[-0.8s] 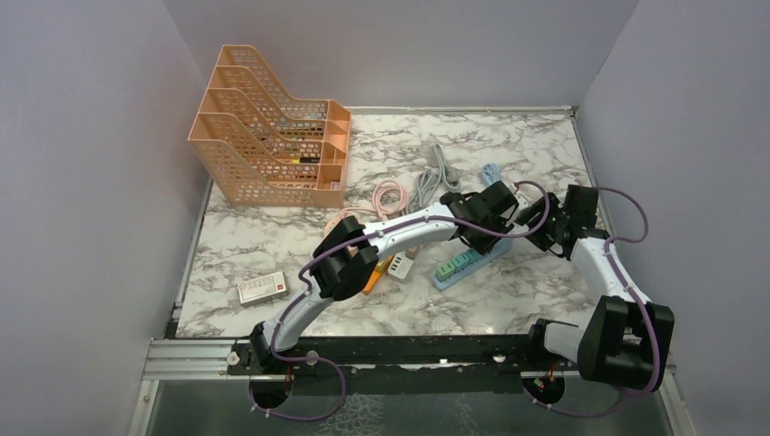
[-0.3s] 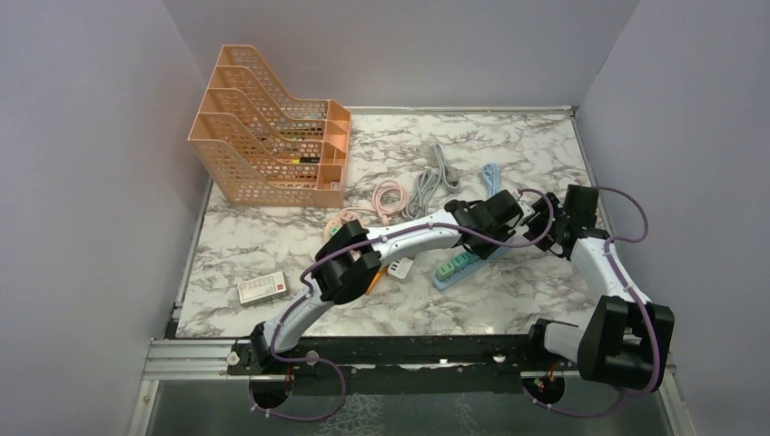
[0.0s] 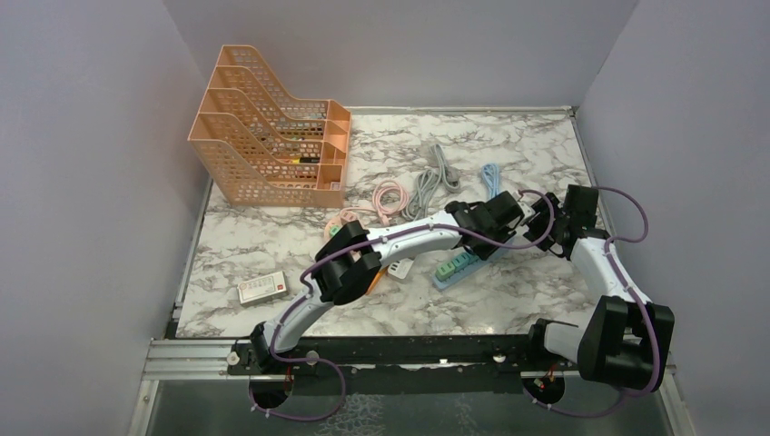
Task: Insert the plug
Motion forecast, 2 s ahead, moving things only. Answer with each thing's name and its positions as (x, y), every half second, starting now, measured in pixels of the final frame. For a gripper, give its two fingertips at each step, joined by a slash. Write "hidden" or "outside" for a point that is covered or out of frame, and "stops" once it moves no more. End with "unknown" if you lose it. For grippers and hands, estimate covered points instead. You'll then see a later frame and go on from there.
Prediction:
robot's left gripper: (480, 248)/(485, 254) (488, 226)/(506, 243) (426, 213)/(454, 230) (312, 225)/(350, 233) (247, 215)/(289, 217)
robot's right gripper: (513, 219)/(523, 233) (512, 217)/(523, 232) (506, 207)/(523, 222) (507, 198)/(532, 211) (533, 196)/(563, 211)

